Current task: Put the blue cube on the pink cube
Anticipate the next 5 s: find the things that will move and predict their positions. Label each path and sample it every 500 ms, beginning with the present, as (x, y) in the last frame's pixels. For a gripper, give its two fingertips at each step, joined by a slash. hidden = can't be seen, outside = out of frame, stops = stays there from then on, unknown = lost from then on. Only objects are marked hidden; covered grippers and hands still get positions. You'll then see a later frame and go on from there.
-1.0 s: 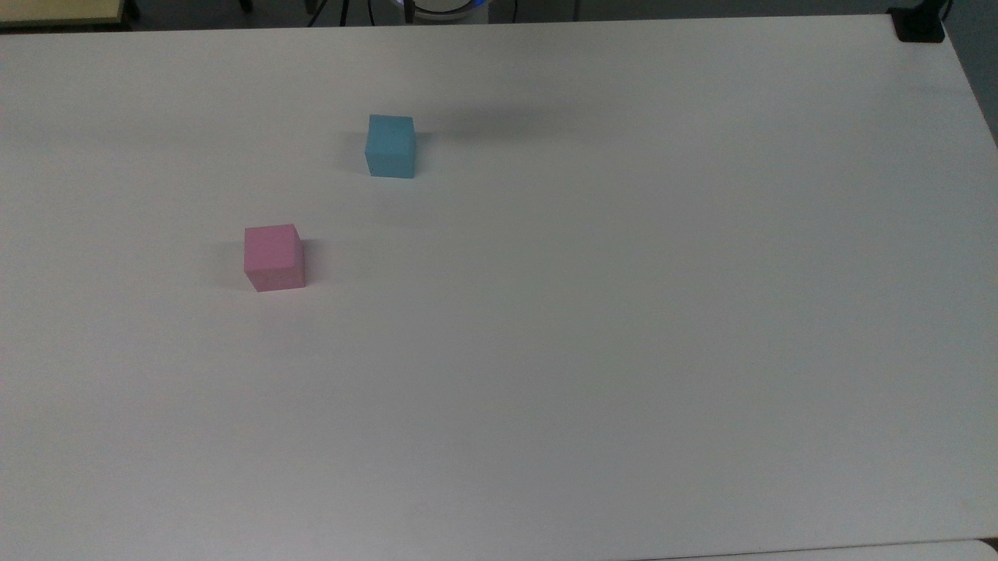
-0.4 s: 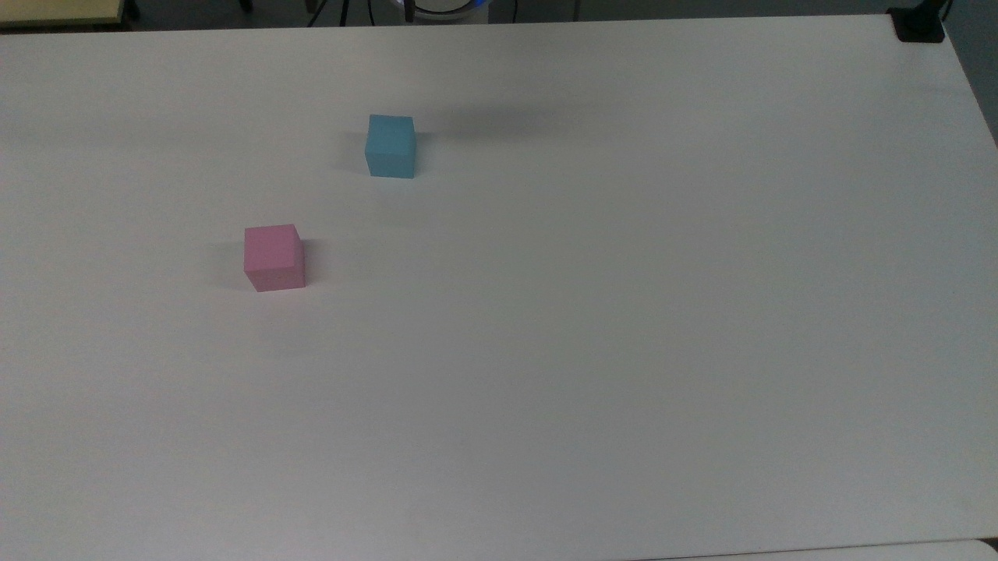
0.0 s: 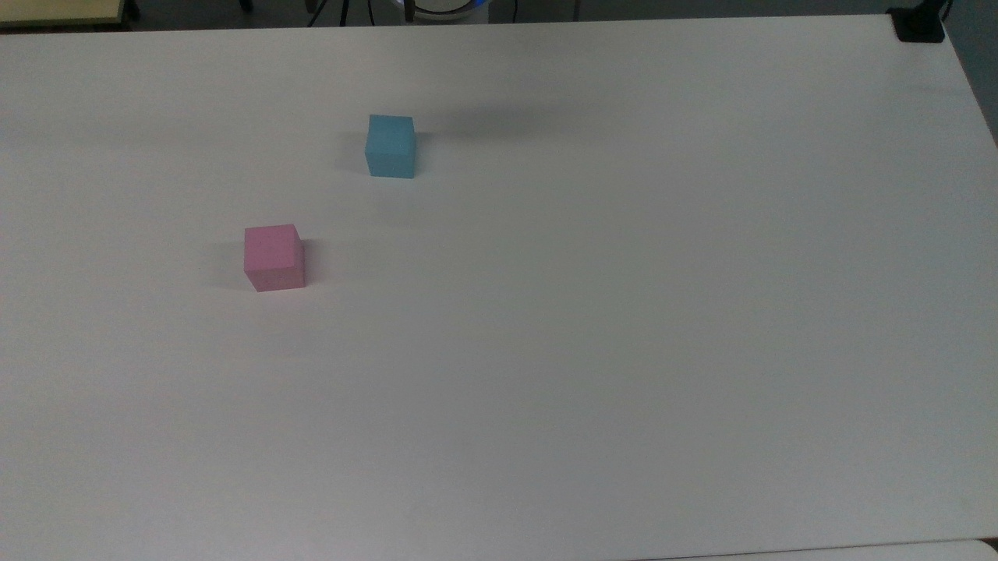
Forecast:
blue cube: (391, 145) (391, 145) (391, 145) (391, 145) (391, 145) (391, 145) (391, 145) (389, 144) (382, 141) (325, 138) (280, 186)
gripper: (317, 10)/(403, 19) (317, 10)/(403, 18) outside (317, 40)/(390, 27) (326, 95)/(394, 86) (347, 123)/(412, 125) (367, 140)/(431, 142) (375, 146)/(435, 147) (386, 150)/(424, 153) (300, 117)/(342, 111) (256, 178)/(299, 172)

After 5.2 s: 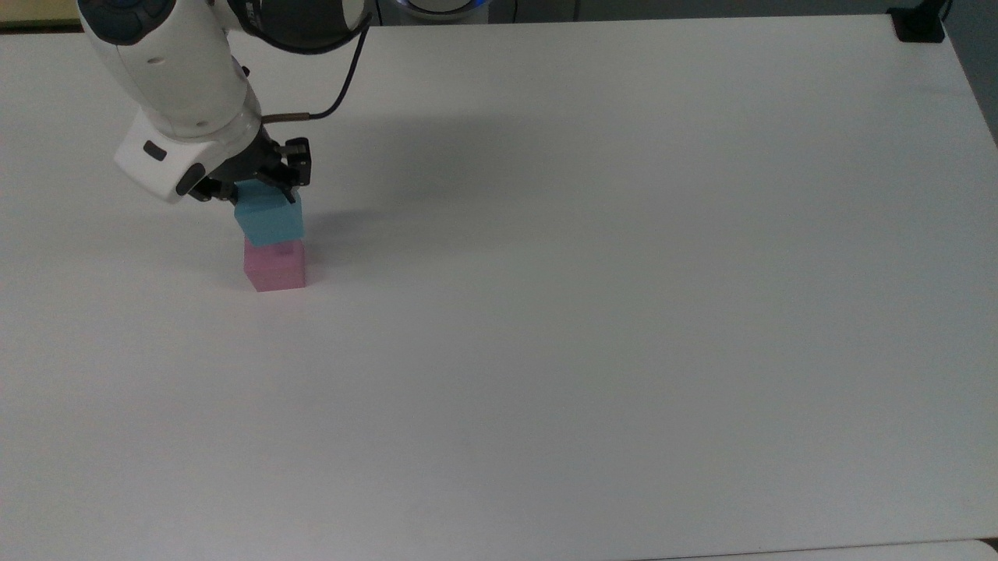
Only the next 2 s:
blue cube: (268, 210) (267, 232) (263, 240) stops
gripper: (248, 202)/(292, 196) (248, 231)/(291, 227) (228, 227)/(294, 222) (196, 195)/(273, 202) (224, 42)/(303, 55)

